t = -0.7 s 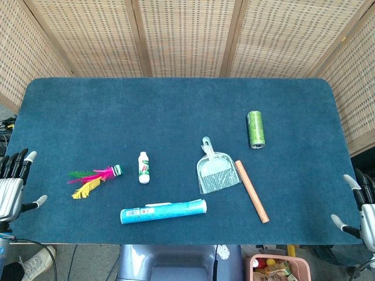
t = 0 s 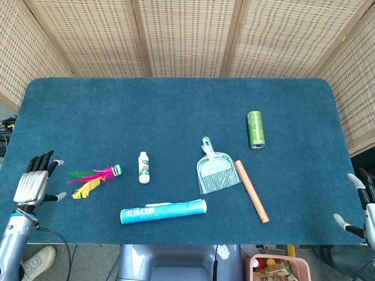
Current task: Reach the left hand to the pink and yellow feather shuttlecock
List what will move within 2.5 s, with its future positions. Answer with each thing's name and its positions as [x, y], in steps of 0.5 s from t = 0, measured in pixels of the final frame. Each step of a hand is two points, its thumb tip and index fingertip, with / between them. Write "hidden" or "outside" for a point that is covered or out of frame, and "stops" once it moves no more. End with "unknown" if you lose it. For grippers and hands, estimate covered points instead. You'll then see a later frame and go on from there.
pink and yellow feather shuttlecock: [96, 179] [96, 179] [96, 179] [95, 178] [87, 164] [92, 160]
left robot hand: [65, 194]/[63, 162] [78, 185]/[78, 173] [79, 182]/[81, 176] [80, 180]/[81, 176] [77, 161]/[78, 158] [79, 157]/[81, 154]

